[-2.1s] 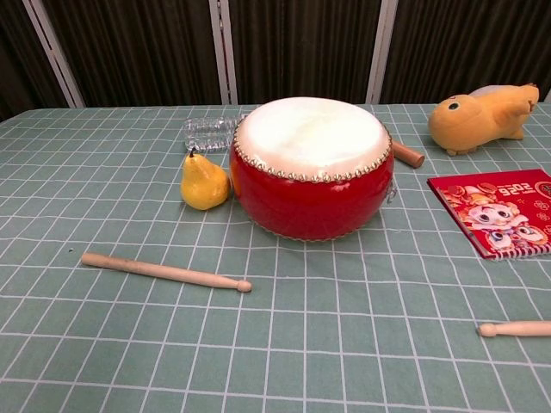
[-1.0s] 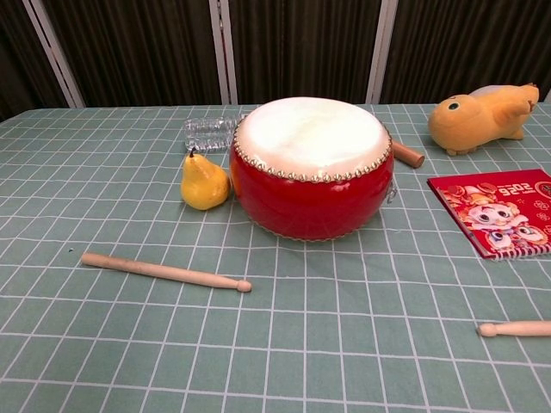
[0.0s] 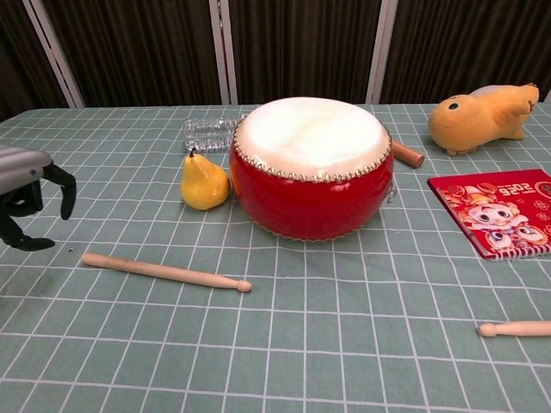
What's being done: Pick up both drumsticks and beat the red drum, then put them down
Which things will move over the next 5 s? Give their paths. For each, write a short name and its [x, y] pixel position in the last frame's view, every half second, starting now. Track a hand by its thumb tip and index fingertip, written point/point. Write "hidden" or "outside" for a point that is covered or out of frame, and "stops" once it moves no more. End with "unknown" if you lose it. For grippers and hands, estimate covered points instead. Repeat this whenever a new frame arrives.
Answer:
wooden drumstick: [166, 272] [166, 272] [168, 272] [162, 250] [95, 169] [79, 136] [76, 133] [76, 133] [76, 135] stops
wooden drumstick: [520, 329] [520, 329] [520, 329] [520, 329] [520, 329] [520, 329] [520, 329] [520, 329] [520, 329] [519, 325] [514, 316]
left robot hand: [53, 244]/[65, 218] [108, 268]/[120, 244] [123, 272]/[129, 259] [112, 247]/[114, 234] [34, 176]/[34, 159] outside outside outside outside outside outside

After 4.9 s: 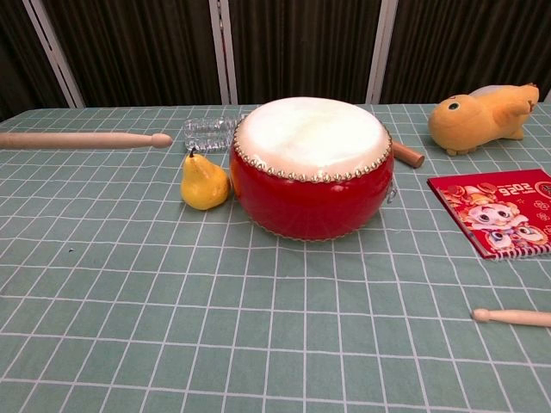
wooden drumstick: [78, 140] [76, 130] [78, 125] [95, 74] [137, 24] [154, 3] [151, 1] [141, 8] [153, 11] [208, 34] [200, 103]
wooden drumstick: [517, 318] [501, 310] [498, 207] [508, 87] [471, 81] [432, 86] [390, 73] [397, 92] [432, 74] [456, 41] [472, 42]
left robot hand: outside outside outside [26, 86]/[23, 66] [73, 36]/[69, 20] [93, 14]/[90, 0] [90, 12]/[87, 0] [82, 21]/[79, 5] [101, 28]/[97, 8] [160, 46]/[158, 28] [157, 116]/[158, 101]
right robot hand: outside outside outside outside [541, 91]/[547, 73] [497, 95]/[503, 78] [440, 88]/[447, 72] [444, 105]/[449, 91] [485, 83]/[492, 66] [529, 51]/[536, 33] outside

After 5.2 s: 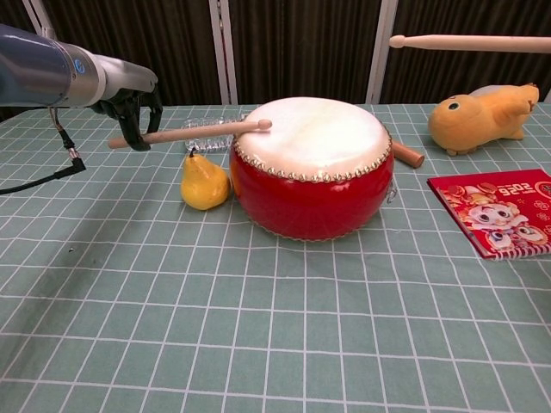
wooden drumstick: [189, 133] [215, 1] hidden hidden hidden [232, 82] [217, 102] [190, 124] [145, 178] [181, 234] [195, 263]
wooden drumstick: [479, 43] [463, 20] [421, 72] [447, 103] [462, 41] [486, 36] [495, 34] [499, 103] [505, 224] [510, 256] [512, 278]
left robot hand: [148, 148]/[151, 134] [178, 11]/[176, 0] outside [147, 1]/[146, 0] [185, 17]/[184, 9] [188, 95]/[190, 78] [175, 110]/[178, 94] [143, 130]/[144, 114] [88, 188]/[87, 172] [127, 239]/[128, 224] [140, 262]/[150, 241]
right robot hand: outside outside [476, 83]/[480, 65] [502, 109]/[506, 93] [524, 52]/[530, 33] outside outside outside outside outside outside

